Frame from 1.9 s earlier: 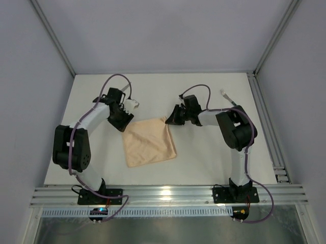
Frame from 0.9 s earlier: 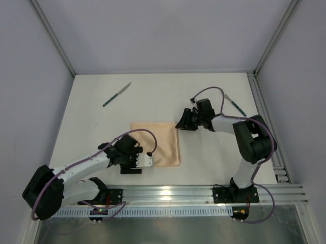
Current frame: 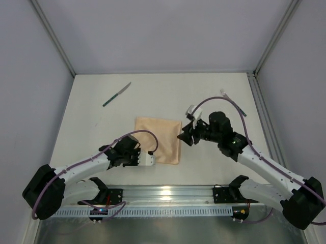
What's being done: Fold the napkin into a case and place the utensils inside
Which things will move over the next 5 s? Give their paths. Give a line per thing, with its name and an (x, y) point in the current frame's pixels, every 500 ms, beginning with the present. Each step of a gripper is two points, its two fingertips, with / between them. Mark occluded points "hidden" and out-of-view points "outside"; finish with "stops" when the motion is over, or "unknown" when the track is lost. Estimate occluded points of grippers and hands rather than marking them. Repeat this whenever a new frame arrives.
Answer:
robot's left gripper: (134, 159)/(134, 159) (135, 155)/(135, 155) (135, 156)/(135, 156) (135, 156)/(135, 156) (135, 158)/(135, 158) (135, 154)/(135, 163) (143, 147)/(143, 165) (151, 151)/(150, 168) (145, 156)/(145, 156) stops
robot's right gripper: (177, 136)/(182, 130) (179, 165)/(177, 153) (179, 168)/(175, 158) (177, 163)/(175, 157) (177, 161)/(177, 161) (176, 163)/(176, 163) (173, 157)/(173, 157) (174, 156)/(174, 156) (173, 157)/(173, 157) (173, 161)/(174, 152) (169, 172)/(171, 157)

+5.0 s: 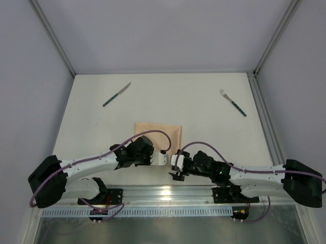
peach cloth napkin: (157, 145) (157, 146) (156, 147) (156, 147) (156, 146) (156, 146) (156, 146) (155, 146) (156, 147) (154, 150) (153, 152)
robot's left gripper: (146, 157)/(146, 157) (147, 158)/(147, 158) (145, 160)/(145, 160) (146, 160)/(146, 160) (147, 158)/(147, 158) (146, 158)/(146, 158) (143, 155)/(143, 156) (141, 153)/(141, 166) (139, 154)/(139, 161) (132, 158)/(132, 158) (130, 167)/(130, 167)
robot's right gripper: (168, 172)/(171, 156) (166, 167)/(172, 153) (167, 168)/(173, 155) (170, 170)/(175, 156) (170, 176)/(173, 161) (170, 167)/(171, 163) (169, 163)/(169, 163) (170, 164)/(170, 164) (170, 165)/(170, 165) (170, 165)/(170, 165) (171, 171)/(171, 171)

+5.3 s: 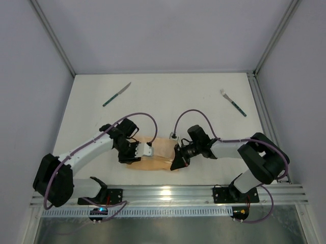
robot's left gripper: (131, 158)/(131, 164) (133, 159)/(133, 165) (133, 161)/(133, 161) (134, 158)/(134, 158) (134, 158)/(134, 158) (133, 159)/(133, 159) (130, 162)/(131, 169) (131, 145)/(133, 150) (131, 145)/(134, 151) (124, 132)/(130, 138) (127, 140)/(127, 140)
robot's right gripper: (170, 168)/(170, 168) (172, 166)/(172, 166) (172, 165)/(172, 165) (171, 165)/(174, 159) (170, 170)/(173, 162) (171, 164)/(171, 164) (170, 172)/(170, 172) (171, 166)/(171, 166) (171, 163)/(171, 163) (170, 164)/(170, 164) (167, 165)/(167, 165)

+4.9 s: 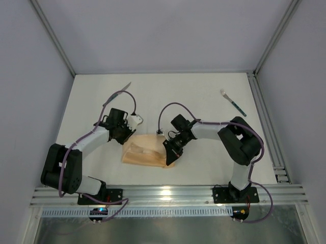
robot's left gripper: (125, 138)/(127, 140) (123, 134)/(129, 140) (134, 137)/(136, 141) (135, 145)/(138, 151) (134, 144)/(137, 150) (133, 148)/(134, 150) (133, 149)/(133, 149) (133, 149)/(133, 149) (133, 148)/(133, 148) (132, 151)/(132, 151) (126, 150)/(126, 150)
robot's right gripper: (167, 164)/(167, 164) (167, 165)/(167, 165) (166, 164)/(166, 164) (166, 163)/(166, 163) (166, 163)/(166, 163) (166, 163)/(166, 163) (164, 160)/(168, 157) (168, 144)/(175, 140) (162, 133)/(169, 132) (161, 134)/(161, 134) (162, 134)/(162, 134)

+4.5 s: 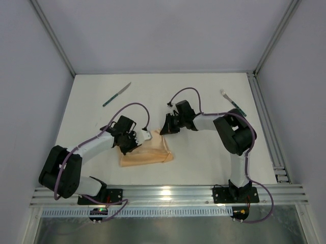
peach cloth napkin: (145, 149) (142, 147) (140, 146) stops
robot's left gripper: (131, 151)/(131, 151) (126, 151)/(126, 151) (123, 149)/(123, 149) (125, 145)/(125, 145) (125, 144)/(125, 144) (125, 144)/(125, 144) (125, 144)/(125, 144) (125, 145)/(125, 145) (123, 150)/(123, 150) (121, 145)/(124, 151) (130, 143)/(134, 153)
robot's right gripper: (161, 134)/(161, 134) (162, 134)/(162, 134) (162, 134)/(162, 134) (162, 135)/(163, 135) (166, 134)/(171, 133) (162, 157)/(166, 148) (158, 158)/(161, 148) (156, 152)/(157, 151) (158, 148)/(158, 148) stops

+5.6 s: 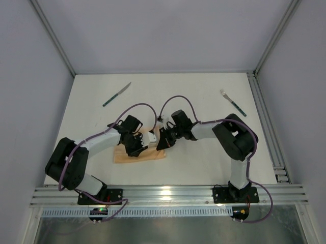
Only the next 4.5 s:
robot's left gripper: (137, 153)/(138, 156) (138, 153)/(138, 153) (138, 152)/(138, 152) (139, 148)/(139, 148) (135, 146)/(135, 146) (135, 146)/(135, 146) (135, 147)/(135, 147) stops
robot's right gripper: (157, 149)/(157, 149) (156, 147)/(158, 145) (155, 129)/(155, 129) (153, 139)/(153, 139) (153, 139)/(153, 139) (154, 140)/(155, 140) (160, 134)/(162, 133) (162, 140)/(165, 138) (161, 141)/(164, 140) (162, 144)/(162, 144)

